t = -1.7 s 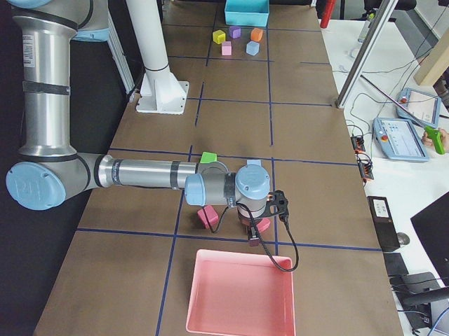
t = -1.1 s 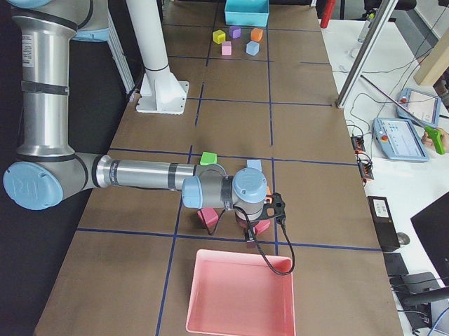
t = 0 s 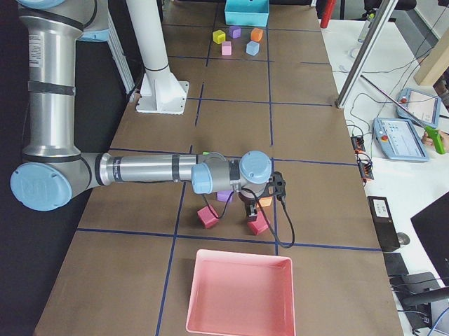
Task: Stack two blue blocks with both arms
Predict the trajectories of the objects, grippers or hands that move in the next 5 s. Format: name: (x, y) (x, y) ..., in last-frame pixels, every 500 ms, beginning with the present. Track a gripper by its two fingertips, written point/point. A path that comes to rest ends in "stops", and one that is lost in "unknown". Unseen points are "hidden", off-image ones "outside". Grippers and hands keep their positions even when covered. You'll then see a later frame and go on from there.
light blue block: hidden hidden (254, 168) (254, 168) (255, 167) (256, 138) (258, 103) (256, 97) (253, 98) stops
robot's left gripper: outside outside outside outside outside outside outside outside outside outside (255, 8)/(250, 12)
robot's right gripper: (246, 190)/(250, 213) (256, 163)/(260, 181) (258, 156)/(261, 173) (255, 158)/(258, 175) (253, 164)/(254, 174) (259, 126)/(259, 135) (259, 97)/(258, 105) (256, 93)/(256, 100) (253, 95)/(252, 102) (252, 92)/(252, 102) (257, 82)/(256, 93)

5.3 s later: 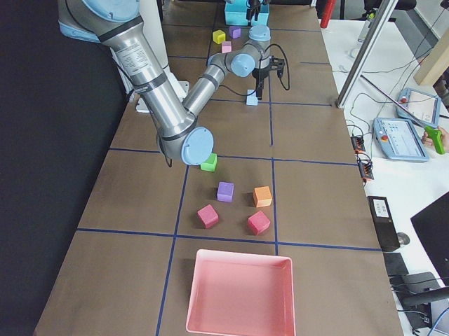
light blue block: hidden hidden (253, 48) (253, 48) (253, 48) (254, 48) (253, 61) hidden hidden hidden hidden
robot's left gripper: (255, 19)/(249, 24) (257, 33)/(249, 38) (256, 39)/(248, 45) (258, 42)/(250, 48) (257, 44)/(250, 49) (257, 49)/(254, 53) (255, 67)/(253, 72) (255, 79)/(254, 84) (253, 84)/(252, 89) stops
robot's right gripper: (261, 85)/(259, 99) (261, 103)/(261, 118) (261, 106)/(261, 121) (261, 107)/(261, 122) (261, 109)/(261, 123) (262, 109)/(262, 124) (264, 112)/(263, 127) stops

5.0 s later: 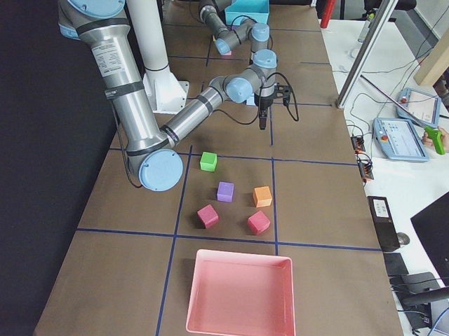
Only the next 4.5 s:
robot's left gripper: (255, 85)/(254, 90) (254, 86)/(253, 91) (253, 86)/(252, 92) (255, 81)/(253, 91) (260, 59)/(258, 68) (260, 27)/(255, 34) (259, 1)/(254, 7) outside outside outside
robot's right gripper: (263, 114)/(262, 129) (263, 114)/(262, 129) (263, 115)/(262, 130) (263, 115)/(262, 130) (264, 120)/(264, 135) (267, 138)/(269, 155) (268, 172)/(273, 192) (266, 189)/(271, 211) (264, 192)/(269, 214) (263, 193)/(268, 215)

